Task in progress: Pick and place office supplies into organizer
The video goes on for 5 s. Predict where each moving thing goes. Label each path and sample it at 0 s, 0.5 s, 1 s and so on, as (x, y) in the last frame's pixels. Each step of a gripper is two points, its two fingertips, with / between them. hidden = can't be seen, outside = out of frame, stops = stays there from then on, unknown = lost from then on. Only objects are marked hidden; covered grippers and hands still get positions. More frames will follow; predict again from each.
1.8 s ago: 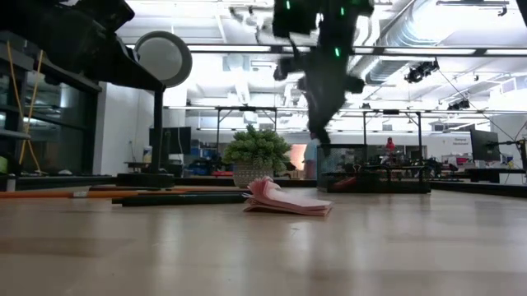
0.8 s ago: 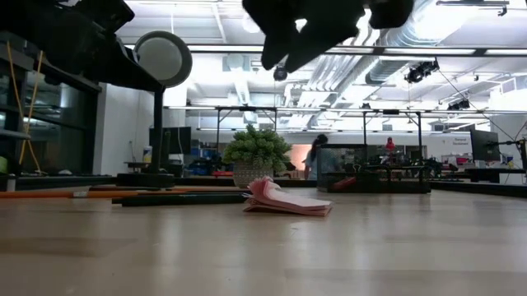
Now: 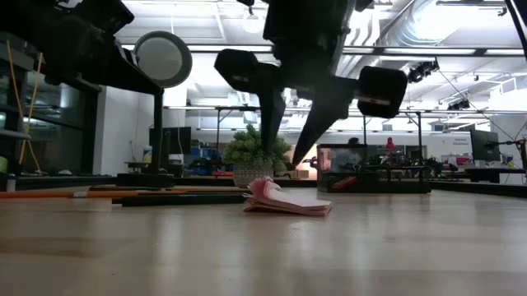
pink sticky note pad: (287, 200) (287, 200) (288, 200) (289, 200) (293, 200) (307, 174) (322, 116) (332, 78) (354, 80) (382, 114) (392, 146)
robot's right gripper: (296, 161)/(270, 154) (286, 159)/(261, 152) (287, 181)/(261, 175) (284, 187)/(258, 180) (275, 192)/(273, 192) (283, 159)/(283, 159) (316, 104)/(316, 104) (333, 66)/(333, 66) (345, 68)/(345, 68) (378, 106)/(378, 106) (385, 135)/(385, 135)

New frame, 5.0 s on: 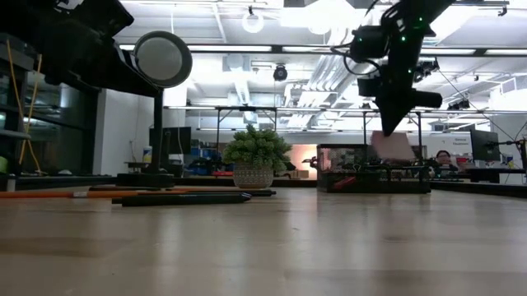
pink sticky note pad: (392, 146) (390, 154) (391, 154) (395, 167) (396, 172) (395, 181) stops
robot's left gripper: (163, 95)/(160, 95) (163, 96)/(160, 95) (163, 96)/(160, 95) (163, 96)/(160, 96) (163, 96)/(160, 96) (163, 96)/(160, 96) (163, 96)/(160, 95) (164, 96)/(162, 96) (164, 95)/(163, 96) (164, 95)/(163, 96) (129, 125)/(126, 126)
robot's right gripper: (385, 135)/(385, 135) (383, 143)/(383, 143) (382, 143)/(382, 143) (388, 161)/(388, 161) (388, 163)/(388, 163) (391, 164)/(386, 163) (388, 157)/(382, 154) (349, 116)/(346, 115) (329, 91)/(326, 94) (326, 109)/(322, 110) (324, 80)/(319, 81)

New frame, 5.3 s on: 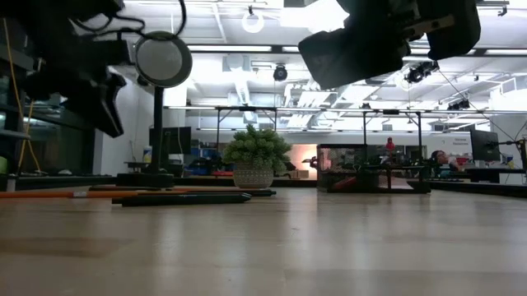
red and grey handled scissors: (144, 189) (144, 189) (144, 189) (145, 189) (149, 189) (152, 189) (154, 189) (154, 189) (170, 172) (213, 126) (270, 69)
robot's left gripper: (122, 136)/(118, 138) (134, 157)/(132, 157) (133, 172)/(129, 175) (127, 180)/(125, 182) (141, 188)/(138, 191) (153, 185)/(149, 187) (146, 194)/(141, 197) (145, 201)/(143, 202) (164, 177)/(163, 179) (210, 128)/(208, 130) (238, 67)/(237, 71)
robot's right gripper: (326, 82)/(321, 83) (327, 82)/(321, 83) (325, 79)/(319, 80) (326, 76)/(321, 77) (326, 74)/(321, 76) (326, 75)/(321, 76) (327, 73)/(322, 75) (327, 73)/(323, 74) (328, 72)/(323, 73) (388, 10)/(382, 12) outside

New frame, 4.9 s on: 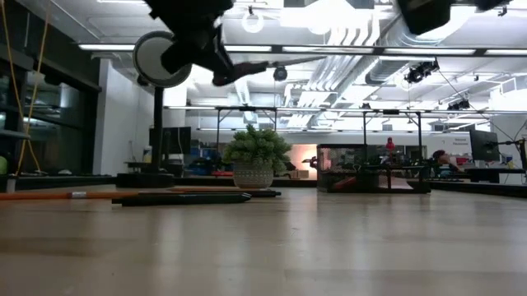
red and grey handled scissors: (265, 69) (291, 69) (295, 84) (300, 92) (305, 101) (306, 110) (309, 131) (315, 140) stops
robot's left gripper: (234, 74)/(233, 77) (263, 61)/(262, 65) (270, 64)/(268, 69) (288, 67)/(285, 71) (284, 83)/(282, 87) (288, 82)/(285, 85) (295, 101)/(291, 104) (307, 106)/(301, 110) (310, 102)/(297, 111) (310, 62)/(298, 74) (311, 42)/(301, 57)
robot's right gripper: outside (474, 42)/(474, 42) (458, 52)/(458, 52) (461, 52)/(460, 52) (463, 52)/(463, 52) (460, 39)/(459, 39) (463, 38)/(461, 38) (466, 38)/(465, 38) (466, 38)/(465, 39) (467, 41)/(467, 41) (484, 50)/(483, 50)

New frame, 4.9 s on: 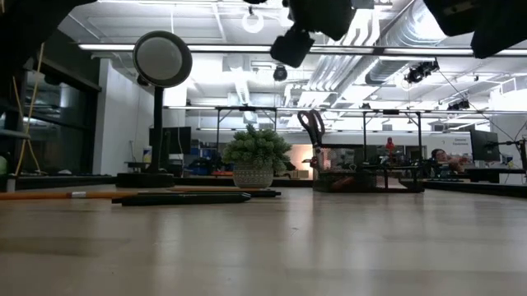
robot's left gripper: (313, 33)/(304, 49) (275, 100)/(266, 112) (256, 117)/(248, 126) (240, 111)/(235, 121) (205, 138)/(203, 147) (181, 168)/(180, 177) (183, 171)/(182, 178) (170, 186)/(167, 191) (172, 186)/(171, 188) stops
robot's right gripper: (481, 53)/(480, 53) (479, 46)/(478, 46) (479, 47)/(477, 47) (474, 48)/(473, 48) (453, 49)/(453, 49) (451, 48)/(451, 48) (453, 47)/(452, 47) (455, 47)/(454, 47) (455, 47)/(454, 47) (455, 47)/(454, 47) (454, 42)/(453, 42)

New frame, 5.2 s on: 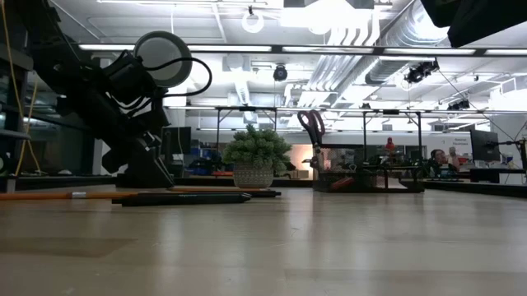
robot's left gripper: (172, 186)/(171, 188) (174, 184)/(173, 186) (173, 176)/(172, 178) (170, 176)/(168, 178) (170, 177)/(168, 178) (170, 176)/(169, 178) (169, 177)/(168, 179) (169, 192)/(167, 194) (183, 195)/(182, 197) (177, 199)/(176, 202) (176, 200)/(174, 203)
robot's right gripper: (455, 42)/(454, 42) (455, 42)/(454, 42) (457, 42)/(456, 42) (456, 36)/(455, 36) (456, 35)/(455, 36) (456, 35)/(455, 35) (448, 53)/(448, 53) (397, 51)/(397, 51) (396, 50)/(395, 50) (399, 52)/(399, 52) (401, 53)/(401, 53)

